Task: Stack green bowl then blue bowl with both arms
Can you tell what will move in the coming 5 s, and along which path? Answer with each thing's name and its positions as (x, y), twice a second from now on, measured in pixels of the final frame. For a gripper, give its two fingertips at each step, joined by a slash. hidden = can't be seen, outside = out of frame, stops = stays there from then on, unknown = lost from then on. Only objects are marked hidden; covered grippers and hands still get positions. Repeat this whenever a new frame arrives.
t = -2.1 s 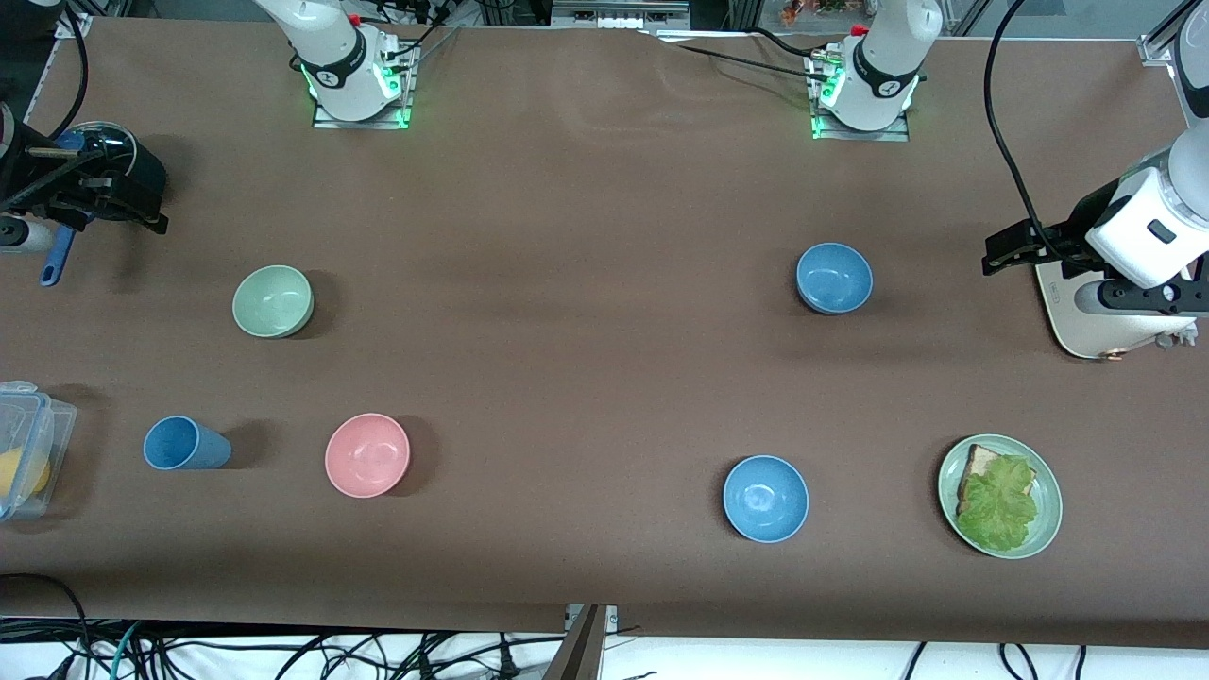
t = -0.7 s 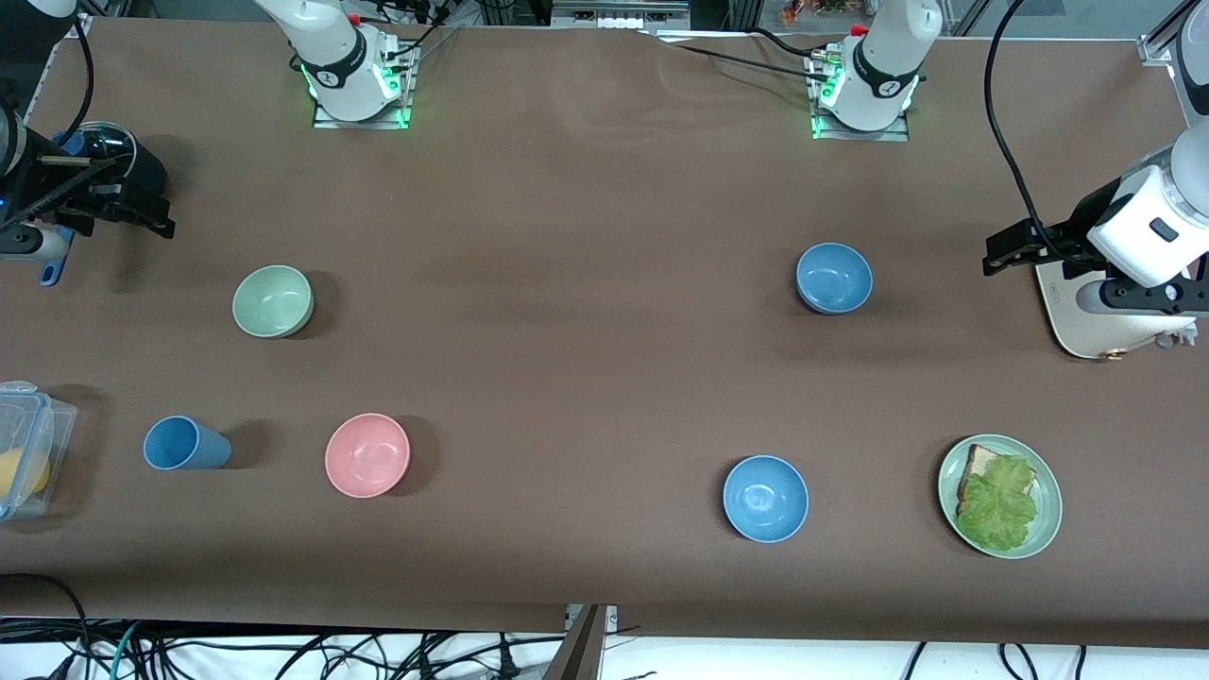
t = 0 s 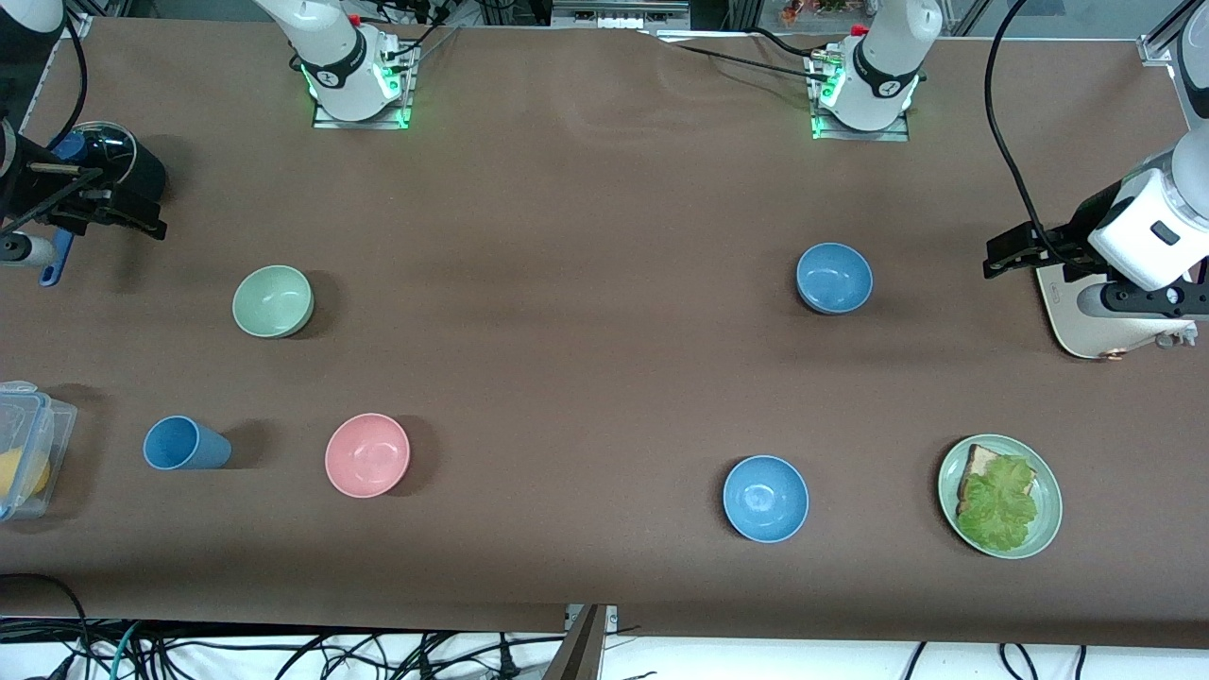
green bowl: (272, 302) (272, 302) (272, 302) (273, 302) (274, 302) (278, 302) (313, 300) (348, 297) (430, 301) (534, 307) (589, 310)
robot's left gripper: (987, 272)/(1059, 274) (990, 273)/(1062, 275) (990, 274)/(1062, 275) (989, 274)/(1062, 276) (989, 275)/(1062, 277) (989, 275)/(1061, 277) (988, 276)/(1061, 278) (986, 278)/(1058, 280) (982, 281)/(1053, 283) (935, 295)/(1000, 297) (904, 299)/(959, 305)
robot's right gripper: (88, 229)/(160, 233) (77, 232)/(147, 240) (102, 252)/(165, 256) (188, 288)/(236, 284) (221, 298)/(239, 296) (245, 305)/(250, 305) (252, 305)/(254, 305) (279, 295)/(281, 295) (450, 299)/(453, 299) (552, 301)/(554, 302) (539, 304)/(568, 312)

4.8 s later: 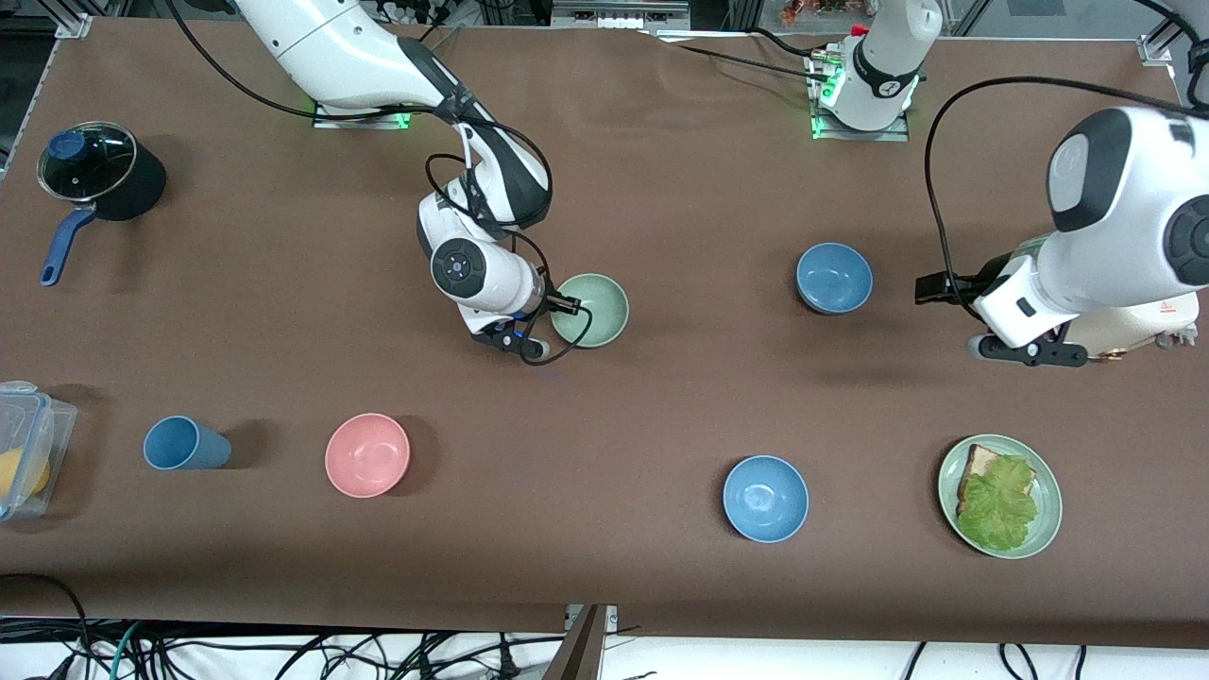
blue bowl: (833, 278) (833, 278) (833, 278) (833, 278) (828, 282) (780, 287) (666, 288) (629, 292) (591, 296) (589, 306) (589, 308)
robot's left gripper: (918, 298)/(977, 304) (886, 301)/(937, 306) (862, 289)/(907, 295) (850, 284)/(878, 287) (859, 286)/(861, 286) (815, 293)/(818, 293) (691, 287)/(694, 286) (640, 287)/(642, 287) (621, 289)/(624, 289) (609, 301)/(632, 297) (662, 321)/(720, 310)
robot's right gripper: (552, 304)/(566, 307) (456, 301)/(506, 318) (170, 289)/(231, 298) (90, 276)/(161, 279) (98, 248)/(168, 250) (111, 242)/(181, 243) stops

